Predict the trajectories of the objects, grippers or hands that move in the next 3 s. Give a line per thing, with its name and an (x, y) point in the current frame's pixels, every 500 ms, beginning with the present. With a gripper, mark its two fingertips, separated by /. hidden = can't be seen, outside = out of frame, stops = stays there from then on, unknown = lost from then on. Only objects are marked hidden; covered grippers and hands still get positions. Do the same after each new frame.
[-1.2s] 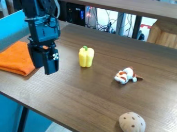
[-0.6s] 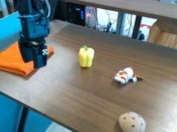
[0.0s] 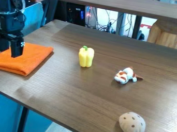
folded orange cloth: (21, 58) (21, 58) (21, 60) (21, 62) (38, 72) (60, 83) (74, 90)
black robot gripper: (4, 51)/(17, 56) (3, 51)/(18, 55) (9, 55)/(23, 59) (14, 59)/(28, 64) (33, 68)/(46, 75) (56, 79)/(68, 88) (69, 85)/(80, 95)

